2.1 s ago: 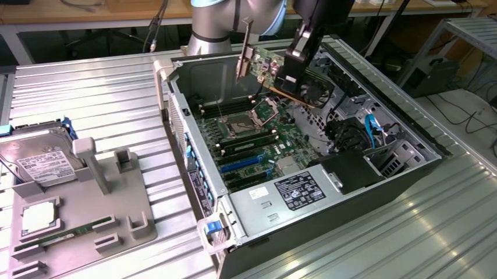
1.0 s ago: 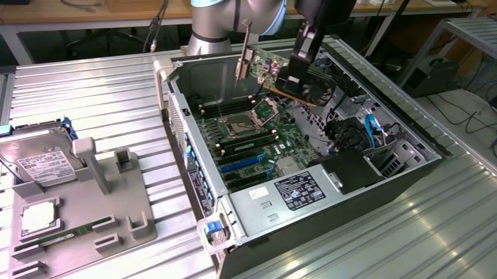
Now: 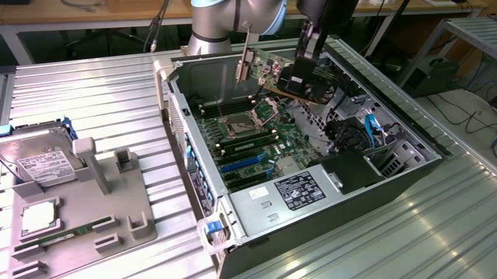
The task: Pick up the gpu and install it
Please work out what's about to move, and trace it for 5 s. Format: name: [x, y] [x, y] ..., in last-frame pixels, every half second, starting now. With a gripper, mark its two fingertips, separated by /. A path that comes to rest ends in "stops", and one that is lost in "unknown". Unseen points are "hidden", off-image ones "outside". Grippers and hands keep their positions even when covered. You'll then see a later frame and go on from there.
green graphics card with black fan: [288, 77] [289, 77] [290, 77] [290, 77] [291, 77] [292, 77] [292, 78] [292, 80] [293, 81] [293, 83] [294, 86]
gripper: [295, 84]/[293, 90] [296, 83]/[294, 90] [297, 83]/[296, 90] [298, 83]/[297, 90] [298, 83]/[298, 90] [298, 83]/[299, 90] [298, 84]/[300, 90] [298, 85]/[301, 92] [299, 87]/[302, 93] stops

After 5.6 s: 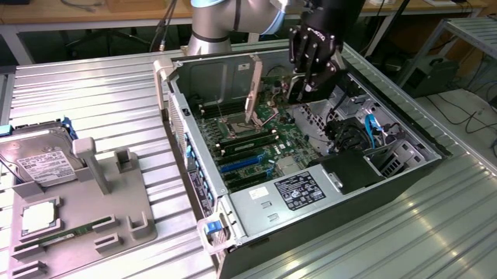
green graphics card with black fan: [294, 90] [291, 92] [288, 94] [285, 96] [282, 98] [278, 101] [274, 105] [271, 109] [267, 112] [264, 116] [262, 120]
gripper: [297, 92]/[303, 99] [297, 94]/[303, 100] [294, 95]/[300, 102] [291, 97]/[297, 104] [286, 99]/[291, 105] [281, 101]/[287, 108] [279, 105]/[284, 111] [274, 108]/[279, 115] [272, 112]/[277, 119] [271, 116]/[275, 123] [268, 120]/[273, 127]

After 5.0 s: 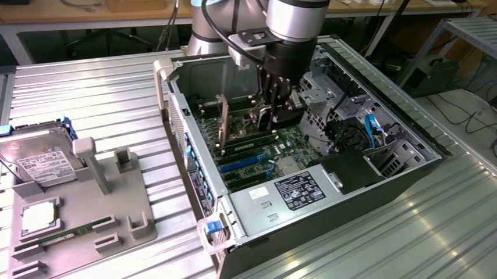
green graphics card with black fan: [262, 120] [261, 123] [260, 125] [258, 127] [257, 130] [256, 132] [254, 135] [251, 137] [248, 139] [246, 141] [245, 143]
gripper: [268, 120]/[273, 127] [267, 122]/[272, 129] [267, 124]/[271, 131] [266, 126]/[270, 132] [264, 128]/[268, 135] [263, 131]/[267, 138] [260, 133]/[264, 140] [255, 136]/[259, 143] [254, 138]/[258, 145] [252, 139]/[256, 146] [252, 143]/[256, 150]

